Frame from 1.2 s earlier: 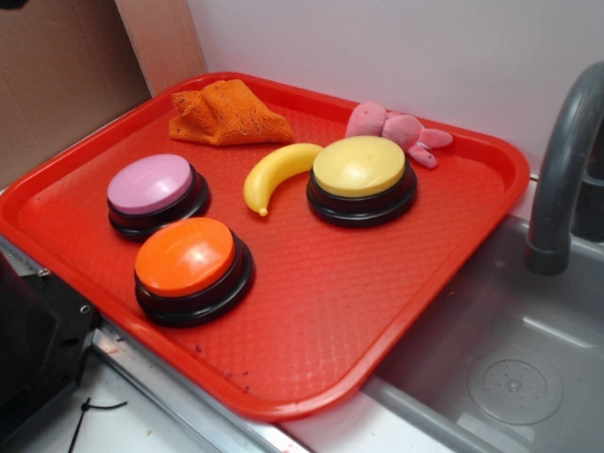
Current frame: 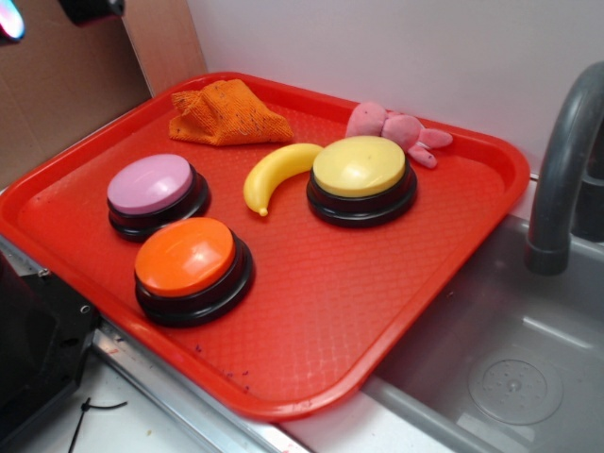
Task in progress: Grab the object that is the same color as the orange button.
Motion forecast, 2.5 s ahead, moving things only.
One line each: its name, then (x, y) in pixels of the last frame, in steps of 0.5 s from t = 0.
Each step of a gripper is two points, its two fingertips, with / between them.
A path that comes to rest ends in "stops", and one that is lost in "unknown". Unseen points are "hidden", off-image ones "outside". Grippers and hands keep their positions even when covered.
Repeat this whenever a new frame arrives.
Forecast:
robot's right gripper: (19, 38)/(98, 17) (84, 69)/(156, 34) (160, 100)/(220, 67) (194, 106)/(248, 77) (206, 106)/(242, 91) (215, 102)/(232, 97)

